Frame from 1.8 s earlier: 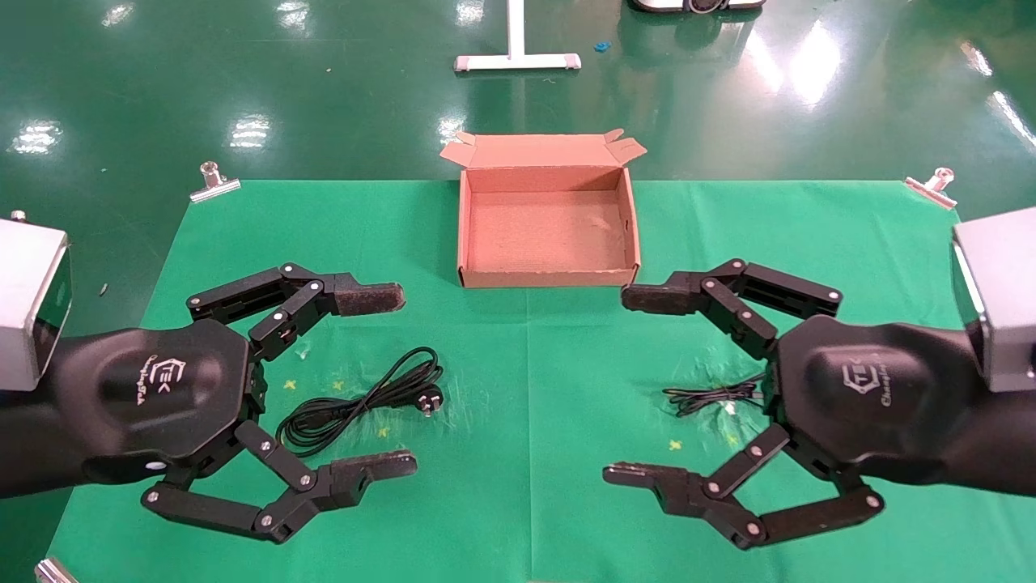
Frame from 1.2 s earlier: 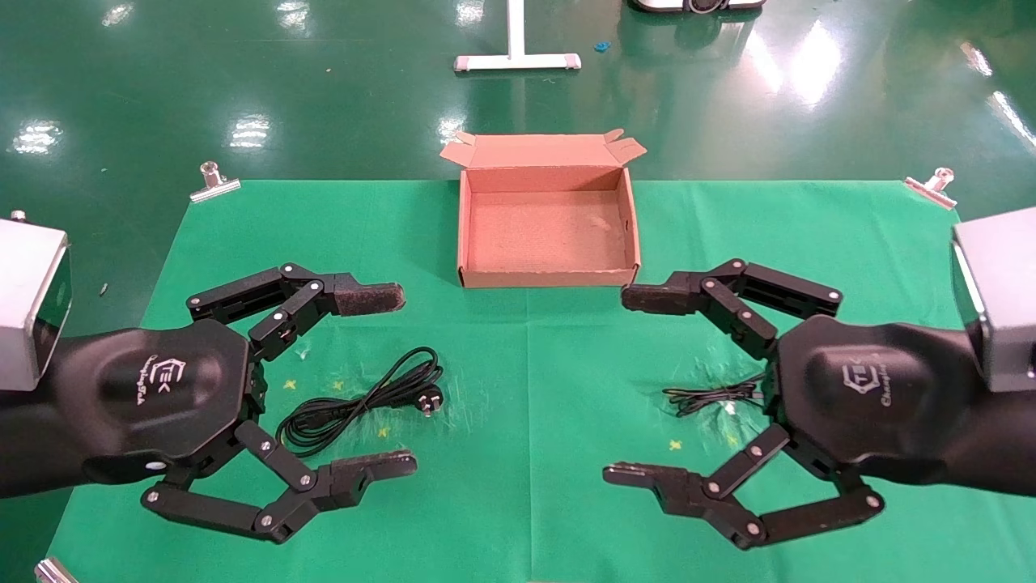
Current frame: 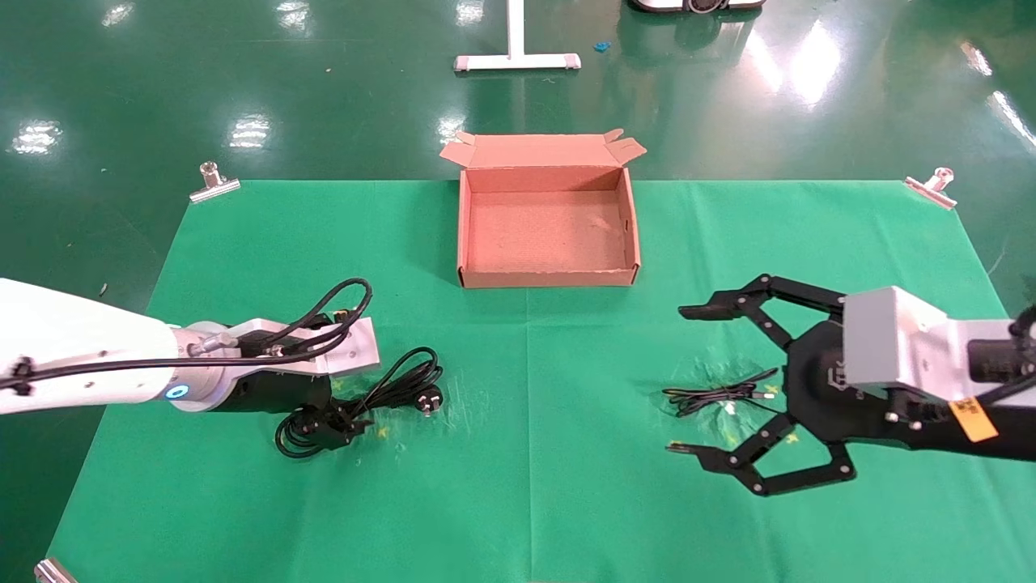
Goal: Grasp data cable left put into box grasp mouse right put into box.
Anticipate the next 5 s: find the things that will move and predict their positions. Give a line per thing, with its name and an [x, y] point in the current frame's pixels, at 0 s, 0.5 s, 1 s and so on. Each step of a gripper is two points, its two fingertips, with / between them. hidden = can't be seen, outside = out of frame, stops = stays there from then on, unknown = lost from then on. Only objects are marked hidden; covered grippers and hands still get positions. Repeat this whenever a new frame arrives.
black coiled power cable: [359, 403] [359, 403] [359, 403] [359, 403] [359, 403] [359, 403] [361, 391] [362, 381] [466, 275] [544, 210] [544, 240]
black wired mouse: [787, 400] [787, 400] [787, 400] [787, 400] [787, 400] [787, 400] [787, 399] [787, 394] [791, 338] [790, 260] [778, 167]
robot's left gripper: [362, 424]/[355, 360] [361, 420]/[352, 358] [361, 420]/[352, 358] [361, 420]/[352, 358] [361, 420]/[352, 359] [363, 415]/[356, 364] [365, 403]/[361, 377] [371, 390]/[370, 380] [448, 291]/[446, 282] [547, 223]/[546, 214] [539, 215]/[537, 204]
robot's right gripper: [686, 437]/[694, 335] [723, 442]/[729, 354] [735, 421]/[743, 352] [708, 415]/[722, 353] [709, 413]/[724, 353] [708, 411]/[722, 354] [707, 400]/[716, 364] [707, 382]/[710, 370] [714, 293]/[716, 290] [766, 191]/[768, 187] [803, 83]/[806, 79]

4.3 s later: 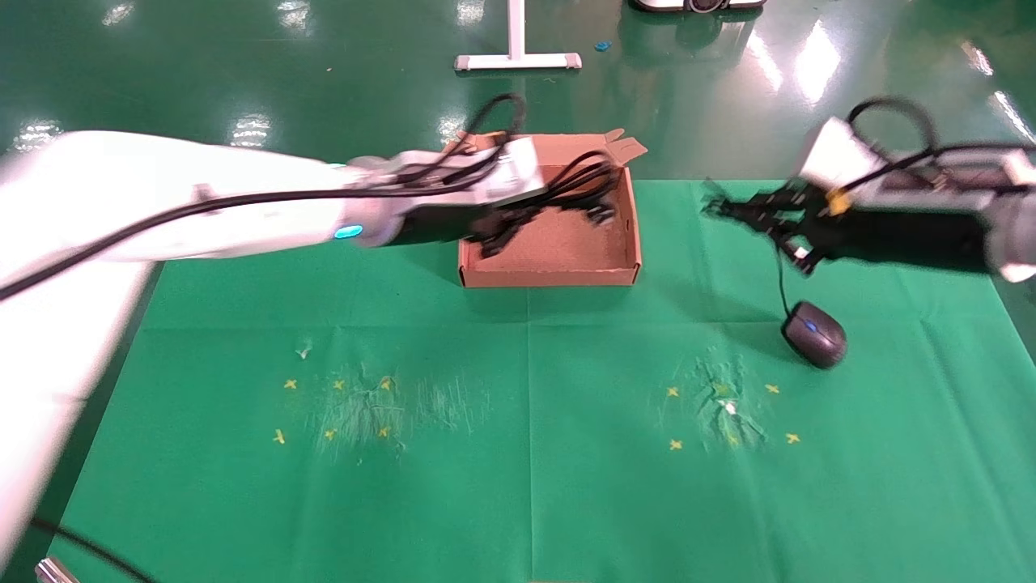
black coiled power cable: [544, 198] [544, 228] [545, 246] stops
black wired mouse: [795, 296] [783, 204] [750, 151] [689, 165] [629, 194] [570, 223] [559, 231] stops
robot's left gripper: [523, 228]/[522, 220] [551, 224]/[549, 216] [467, 175]/[461, 158] [308, 149]/[281, 109] [301, 160]/[260, 104] [299, 163]/[255, 103] [300, 164]/[255, 104] [300, 164]/[256, 104] [303, 171]/[259, 112] [343, 245]/[304, 192] [393, 315]/[360, 259]
robot's right gripper: [743, 226]/[744, 222] [793, 130]/[796, 126] [783, 49]/[786, 44] [636, 59]/[638, 55] [538, 132]/[540, 128] [558, 162]/[559, 158] [557, 173]/[562, 160] [558, 226]/[575, 186] [568, 284]/[595, 216] [591, 352]/[617, 259] [627, 439]/[640, 313]

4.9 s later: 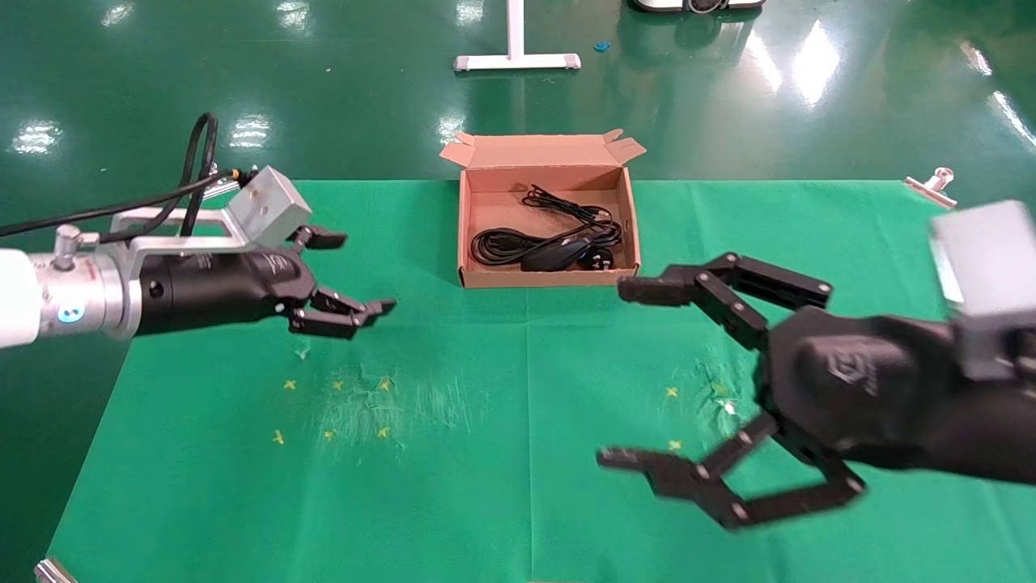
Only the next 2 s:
robot's left gripper: [384, 303]/[350, 249] [422, 358]/[394, 290] [419, 417]/[404, 311] [384, 466]/[380, 322] [392, 457]/[386, 320]
robot's right gripper: [622, 425]/[636, 305] [634, 453]/[644, 321] stops

